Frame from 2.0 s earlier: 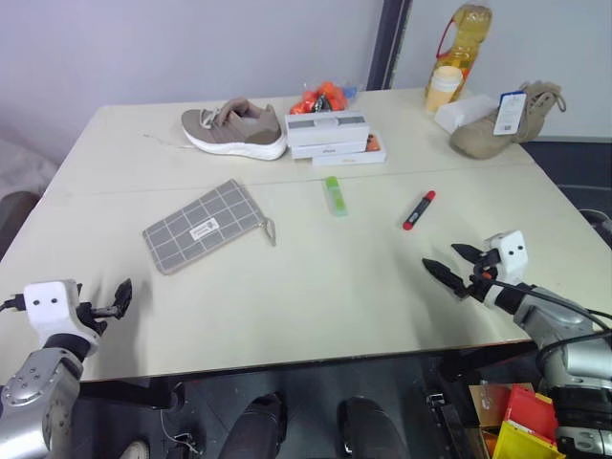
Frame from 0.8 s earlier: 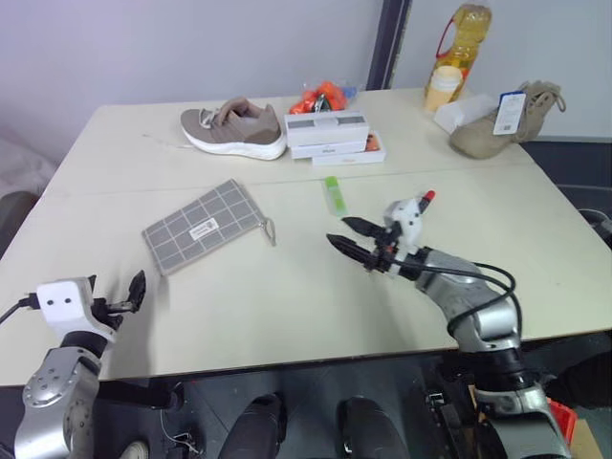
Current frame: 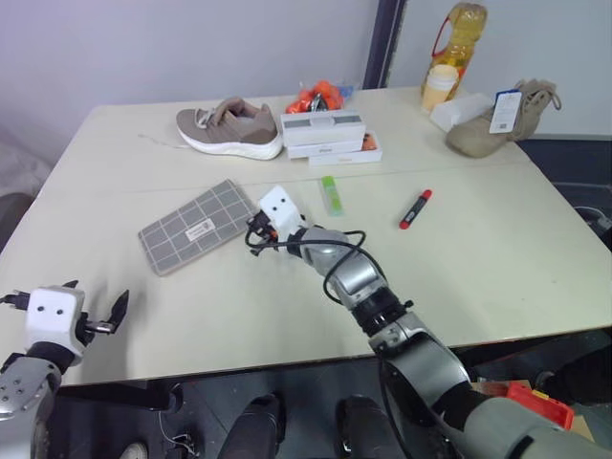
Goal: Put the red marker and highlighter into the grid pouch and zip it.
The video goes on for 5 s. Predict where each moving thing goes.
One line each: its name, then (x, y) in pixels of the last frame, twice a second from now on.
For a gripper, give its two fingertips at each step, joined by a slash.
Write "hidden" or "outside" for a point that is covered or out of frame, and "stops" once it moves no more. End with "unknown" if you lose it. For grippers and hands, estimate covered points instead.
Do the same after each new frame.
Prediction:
grey grid pouch: (200, 227) (198, 227) (200, 227) (198, 225) (208, 222) (239, 215) (247, 213) (266, 209) (258, 204) (229, 207) (231, 203)
left gripper: (78, 280)/(128, 290) (86, 268)/(132, 288) (140, 232)/(164, 272) (180, 248)/(184, 260) (188, 247)/(191, 252) (215, 236)/(220, 242) (225, 237)/(229, 242) (243, 230)/(249, 234) (230, 222)/(237, 226) (207, 226)/(213, 229) (212, 223)/(219, 226)
right gripper: (248, 221)/(251, 217) (245, 222)/(249, 218) (247, 220)/(251, 216) (251, 221)/(255, 217) (259, 211)/(263, 207) (282, 216)/(307, 199) (290, 218)/(305, 205) (256, 241)/(263, 235) (266, 242)/(287, 225) (311, 208)/(338, 198) (322, 207)/(332, 205)

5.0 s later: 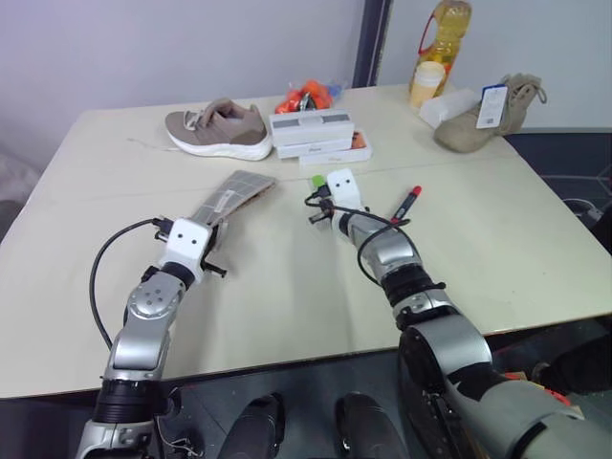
grey grid pouch: (231, 203) (234, 203) (248, 201) (262, 200) (275, 198) (282, 213) (290, 232) (294, 229) (300, 198) (300, 201) (294, 201)
green highlighter: (324, 195) (324, 195) (322, 201) (320, 207) (318, 214) (315, 232) (315, 252) (311, 234) (312, 198) (311, 203) (304, 204)
red and black marker: (406, 206) (406, 206) (409, 206) (412, 207) (415, 208) (415, 208) (415, 208) (415, 208) (415, 208) (409, 196) (360, 207)
left gripper: (212, 223)/(219, 226) (215, 222)/(222, 225) (227, 221)/(234, 225) (238, 220)/(245, 223) (250, 218)/(256, 222) (257, 234)/(264, 239) (266, 252)/(272, 259) (266, 248)/(273, 253) (274, 219)/(281, 222) (272, 219)/(279, 223) (265, 218)/(271, 222)
right gripper: (322, 207)/(332, 205) (313, 208)/(344, 201) (315, 215)/(342, 206) (320, 223)/(339, 212) (324, 230)/(337, 218) (320, 245)/(330, 230) (317, 262)/(325, 244) (331, 247)/(349, 207) (389, 214)/(425, 211) (403, 205)/(418, 203) (370, 220)/(376, 210)

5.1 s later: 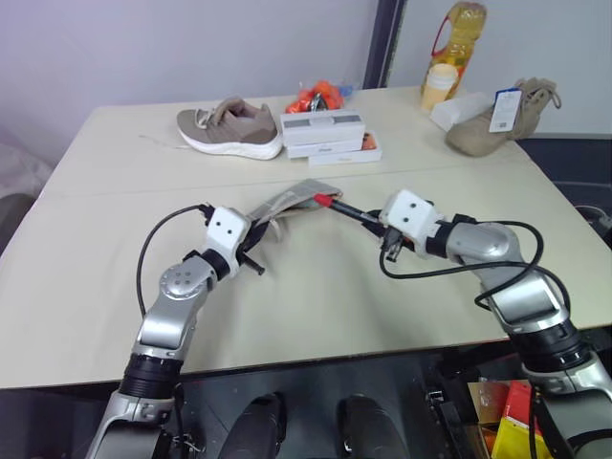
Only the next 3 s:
grey grid pouch: (293, 201) (301, 207) (311, 215) (315, 207) (317, 198) (318, 188) (318, 189)
green highlighter: (302, 204) hidden hidden (335, 199) (336, 189) (336, 178) hidden
red and black marker: (348, 210) (335, 219) (325, 224) (313, 213) (316, 200) (319, 187) hidden
left gripper: (263, 218)/(270, 222) (272, 222)/(278, 227) (282, 228)/(288, 234) (285, 223)/(291, 228) (282, 212)/(290, 217) (279, 202)/(288, 206) (274, 199)/(282, 202)
right gripper: (361, 224)/(366, 212) (340, 229)/(352, 213) (320, 230)/(338, 208) (334, 222)/(345, 189) (337, 206)/(346, 185) (341, 191)/(347, 181) (356, 177)/(361, 172)

